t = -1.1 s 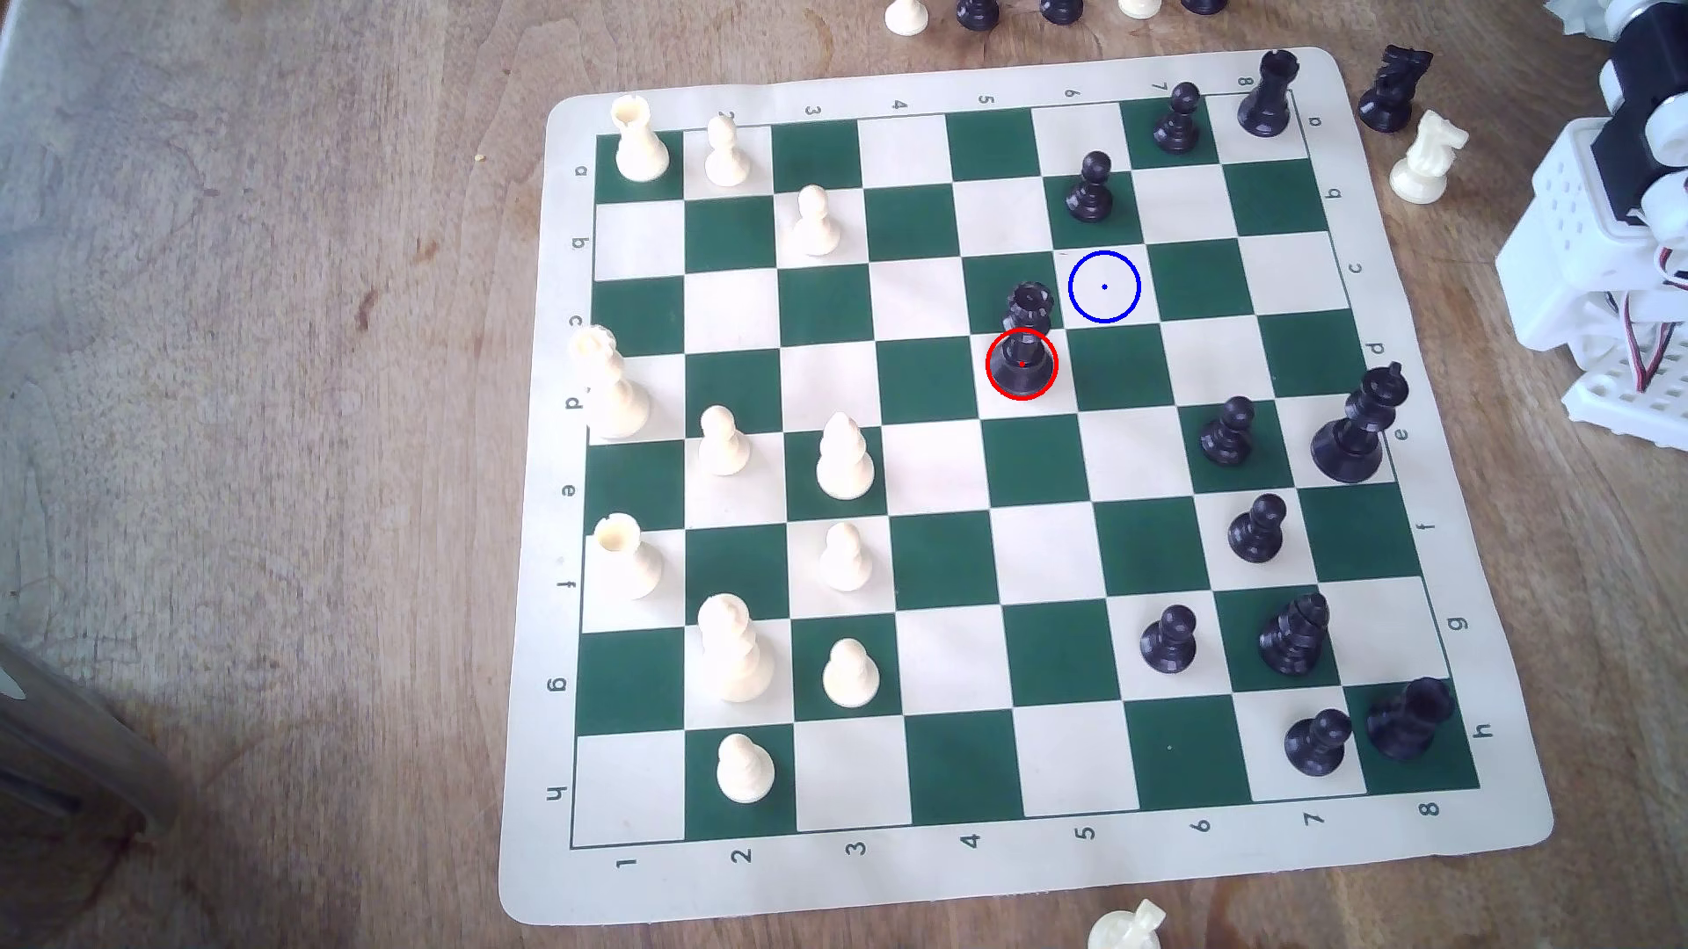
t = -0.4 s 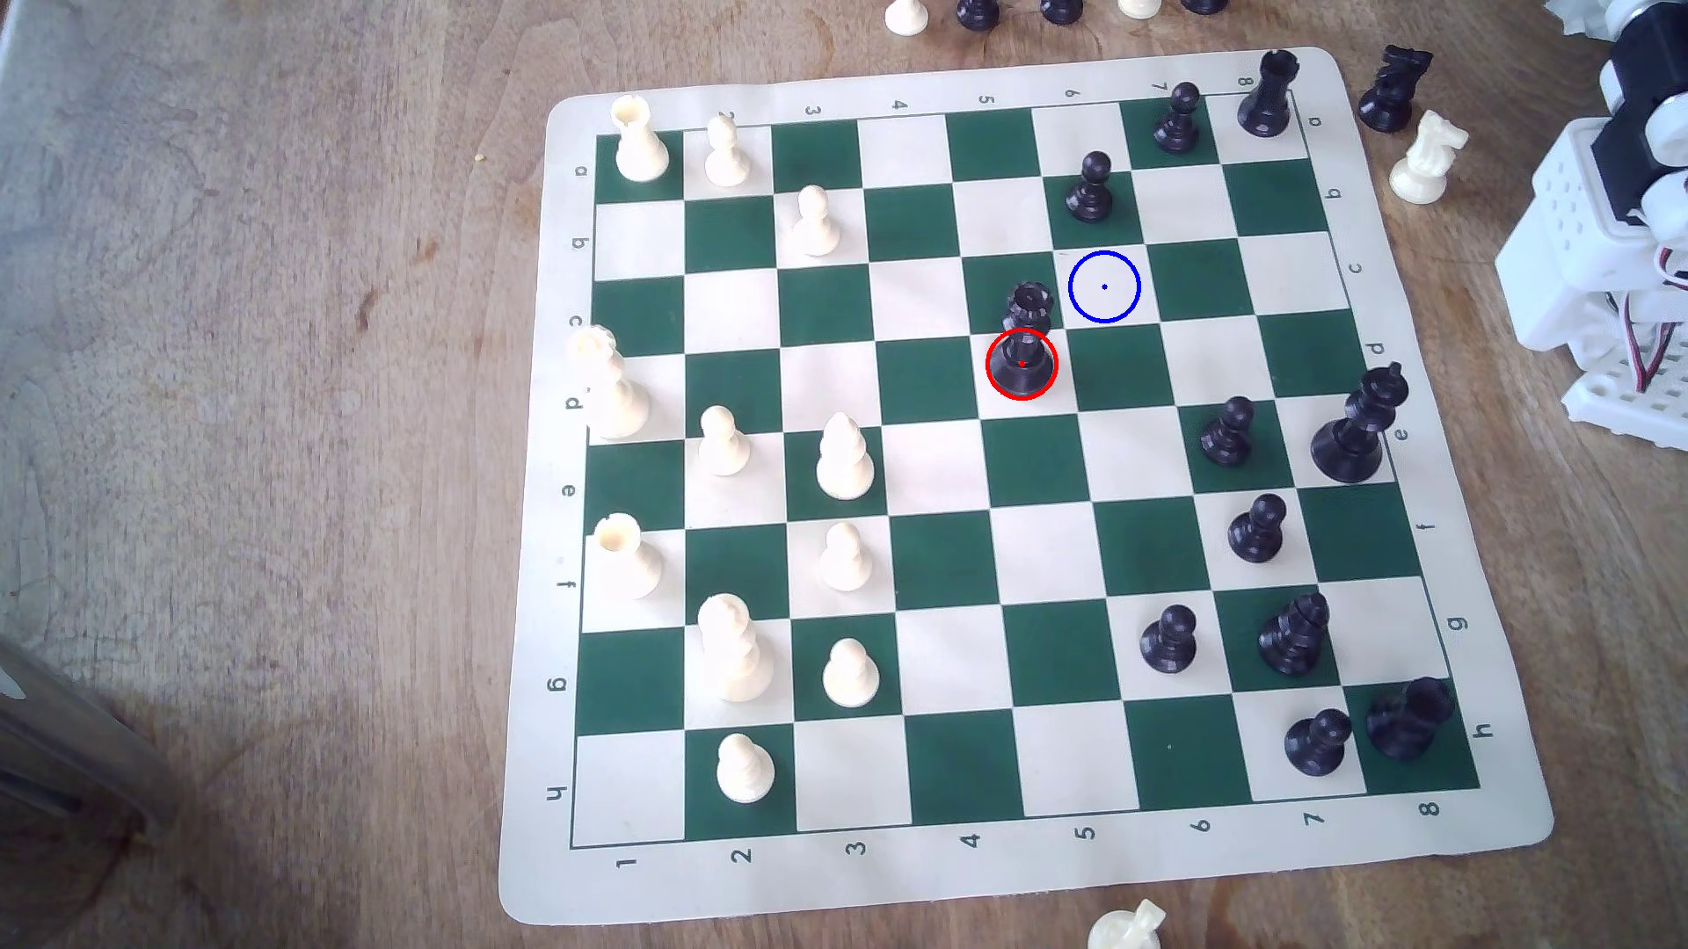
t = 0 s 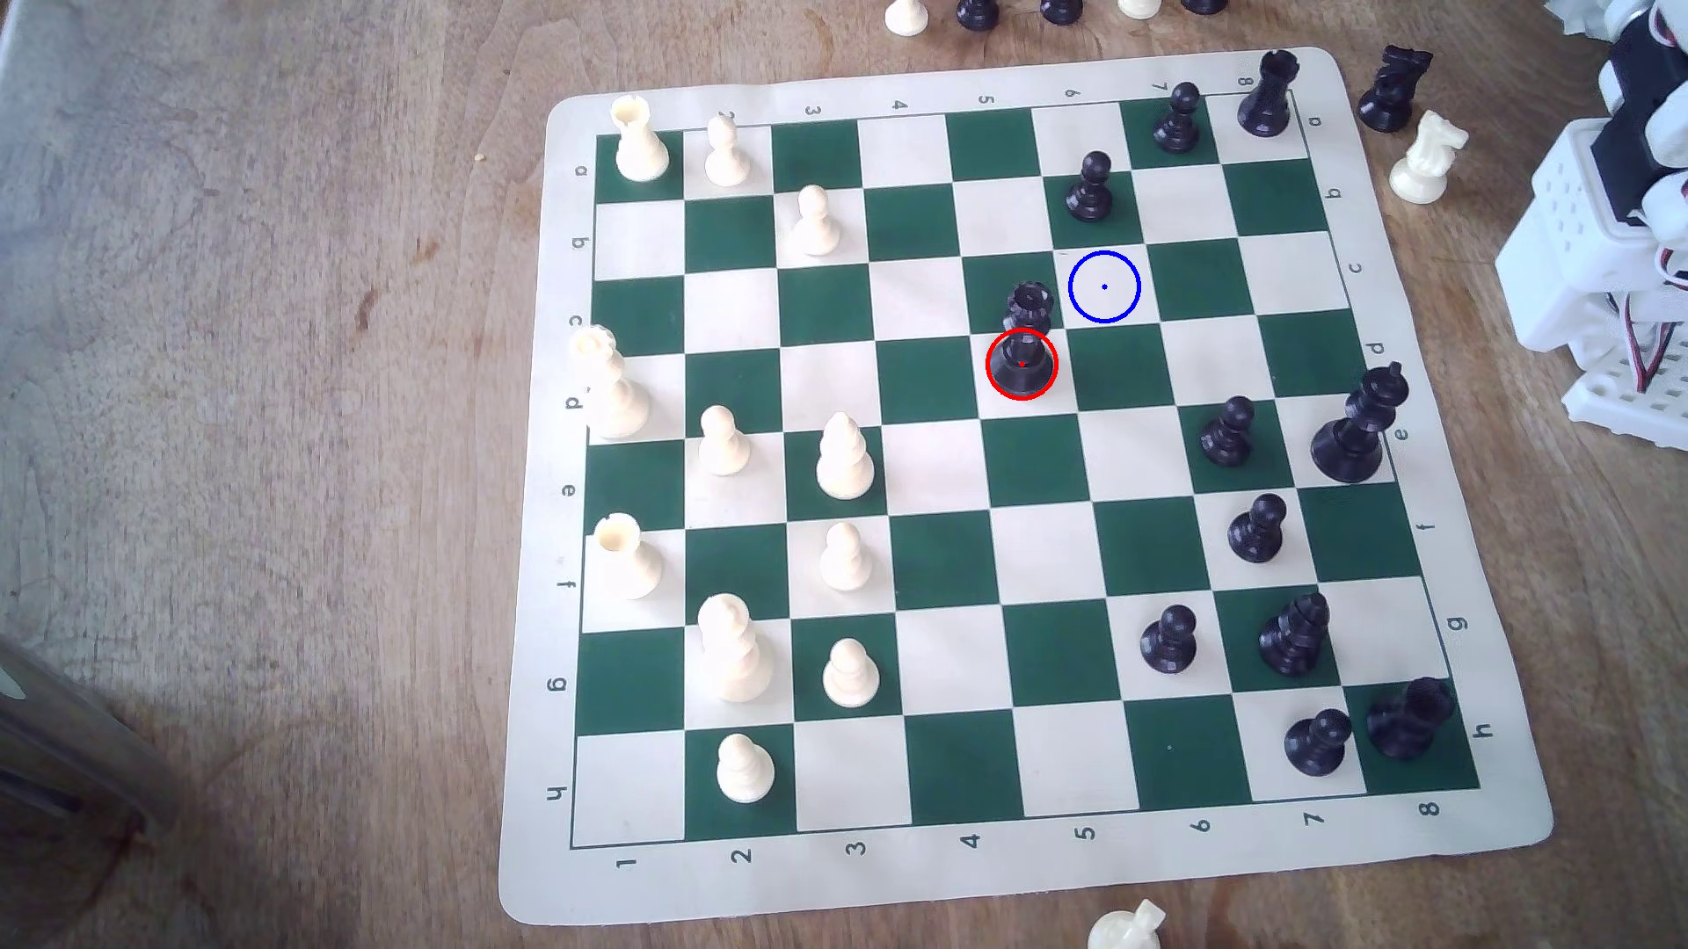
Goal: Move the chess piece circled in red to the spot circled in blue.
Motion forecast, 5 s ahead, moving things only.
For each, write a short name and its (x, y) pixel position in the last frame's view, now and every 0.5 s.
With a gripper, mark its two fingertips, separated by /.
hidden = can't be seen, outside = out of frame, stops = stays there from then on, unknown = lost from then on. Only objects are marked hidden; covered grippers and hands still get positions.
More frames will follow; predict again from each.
black chess queen: (1023, 343) (1023, 343) (1023, 343) (1023, 343) (1020, 335) (1002, 295) (1031, 257) (1093, 221) (1107, 253) stops
gripper: outside (1109, 152)/(1105, 138) (1028, 293)/(1024, 262) (1005, 316)/(1003, 283) (1008, 328)/(1007, 300) (1017, 330)/(1016, 314) (1064, 175)/(1064, 159) (1091, 196)/(1093, 181) (1083, 249)/(1084, 234) (1094, 254)/(1095, 239) (1099, 260)/(1102, 216)

